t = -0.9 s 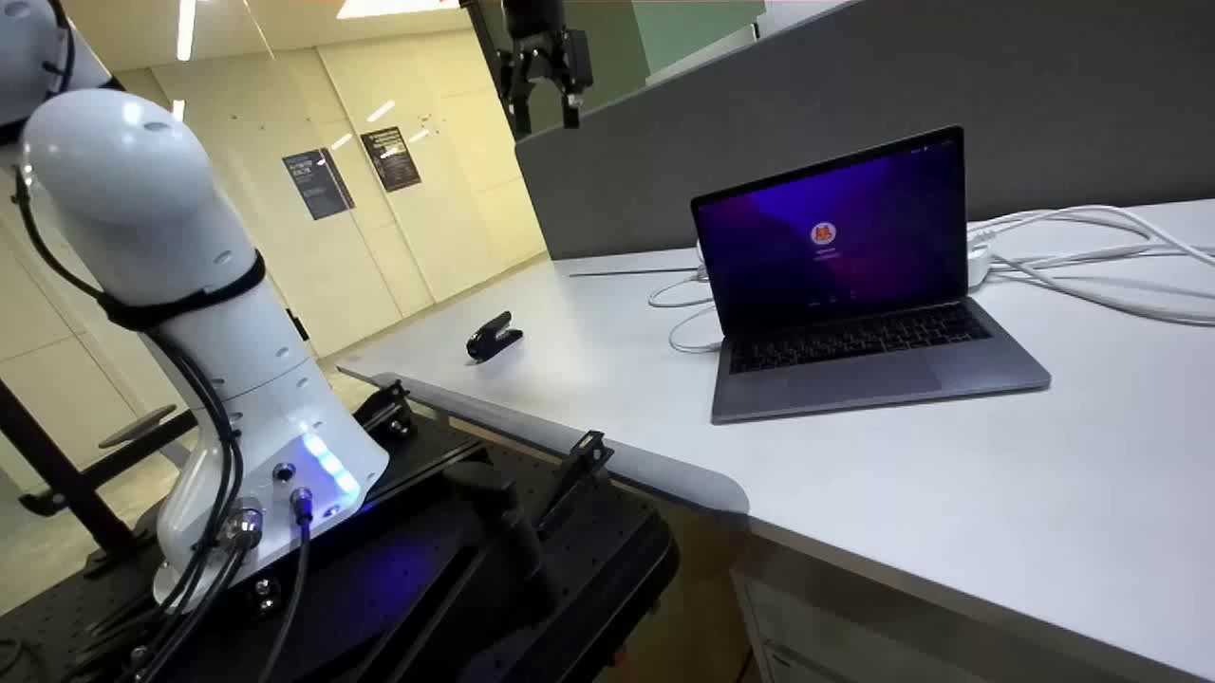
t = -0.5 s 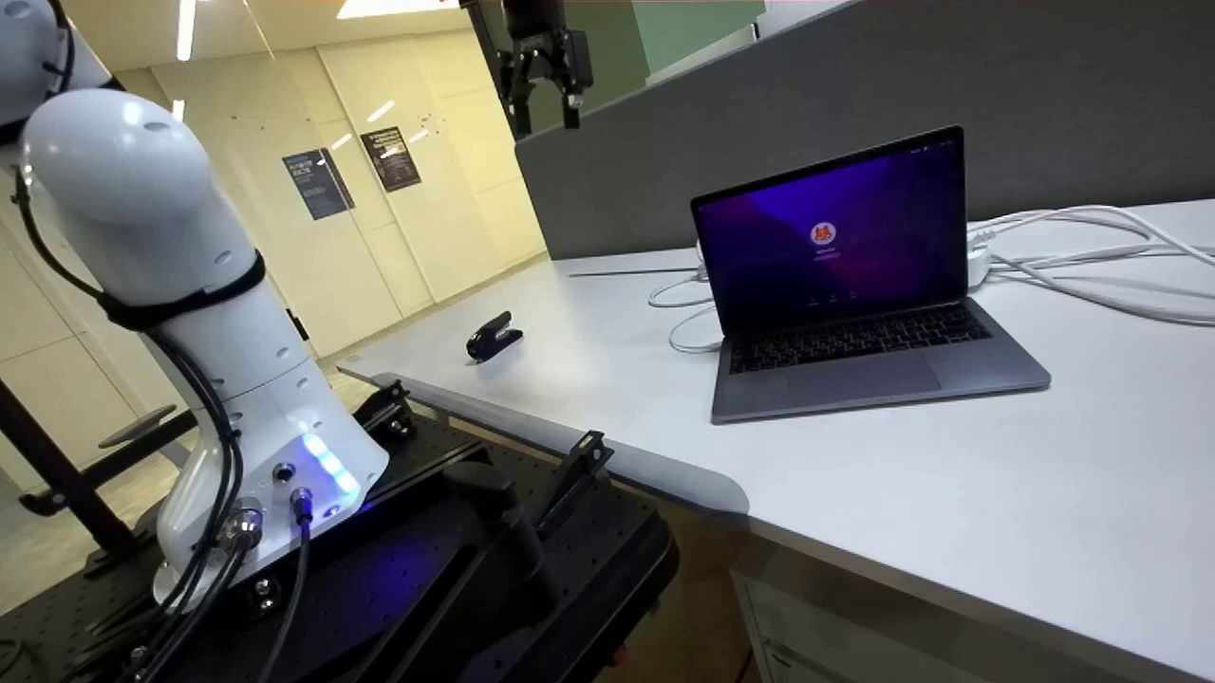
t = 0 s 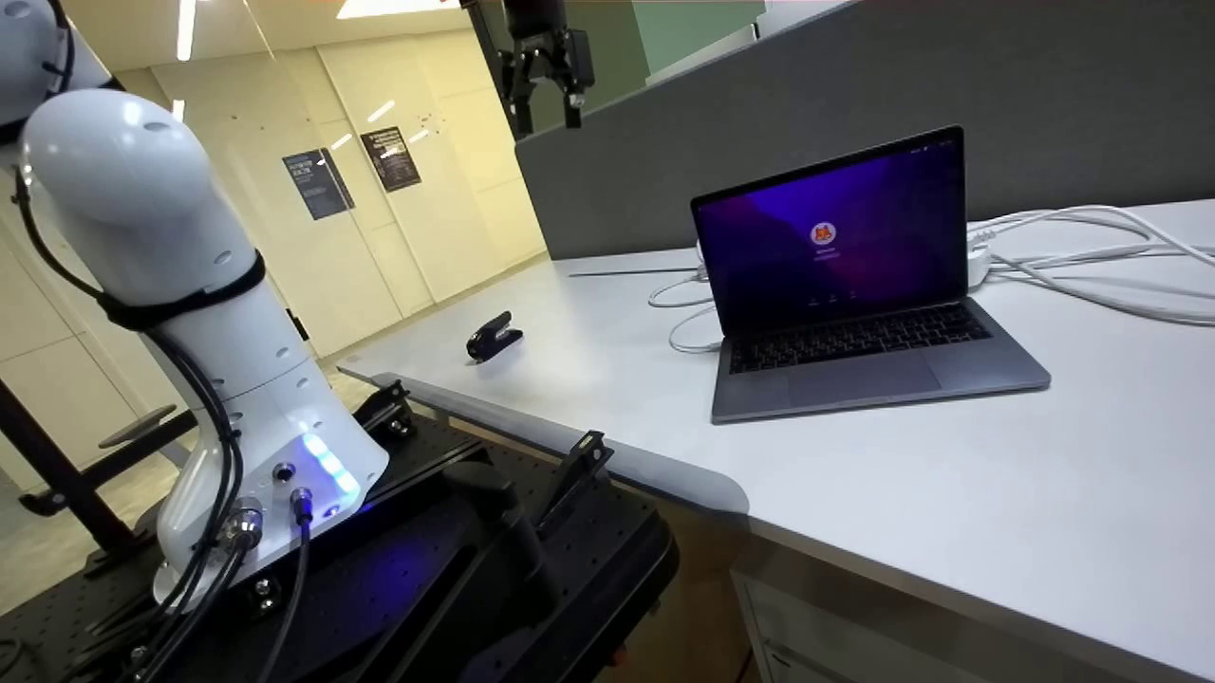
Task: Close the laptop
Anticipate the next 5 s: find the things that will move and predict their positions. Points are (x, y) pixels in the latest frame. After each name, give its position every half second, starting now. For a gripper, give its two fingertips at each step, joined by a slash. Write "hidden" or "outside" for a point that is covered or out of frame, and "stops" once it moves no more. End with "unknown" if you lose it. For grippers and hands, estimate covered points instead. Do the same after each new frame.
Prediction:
black two-finger gripper: (526, 135)/(573, 127) (597, 120)/(650, 100) (615, 141)/(674, 119) (629, 152)/(691, 128) (647, 159)/(712, 134) (668, 168)/(736, 143) (689, 178)/(760, 151) (707, 190)/(780, 164) (722, 202)/(797, 177) (730, 216)/(808, 193) (736, 243)/(818, 223)

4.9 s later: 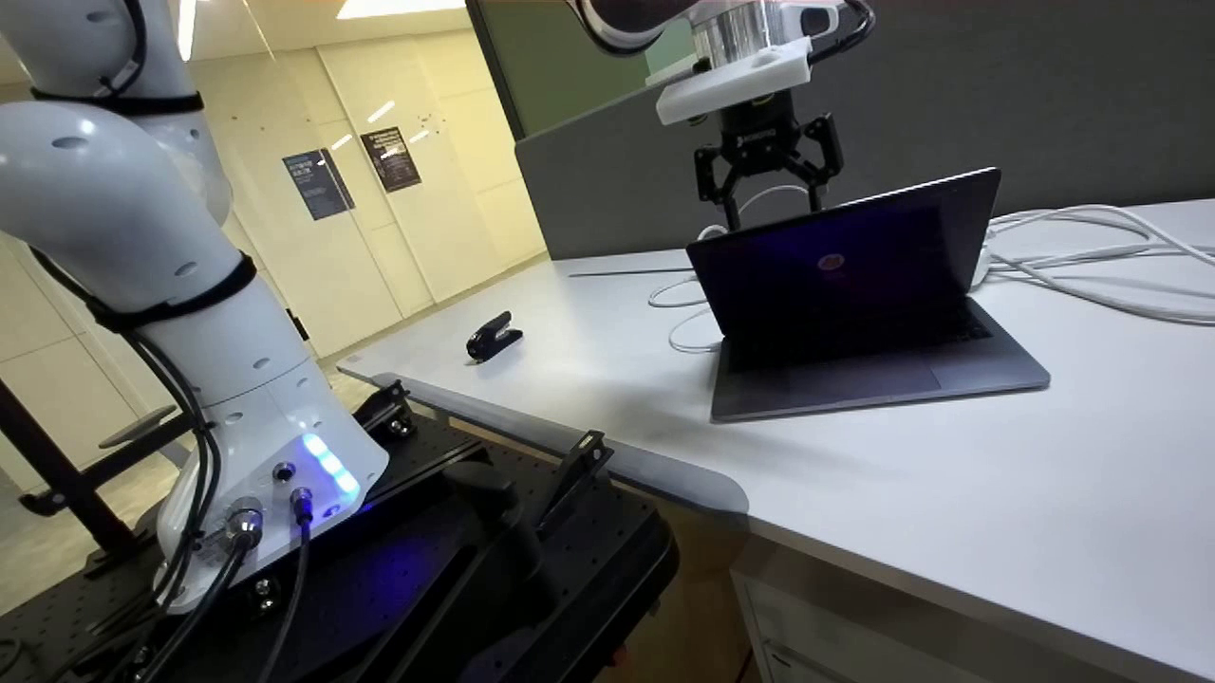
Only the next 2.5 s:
grey laptop: (862, 304) (869, 328) (871, 339) (873, 348) stops
black two-finger gripper: (737, 237)/(818, 216) (735, 282)/(815, 268) (740, 317)/(820, 308) (746, 351)/(827, 346) (752, 385)/(833, 385) (752, 373)/(833, 383)

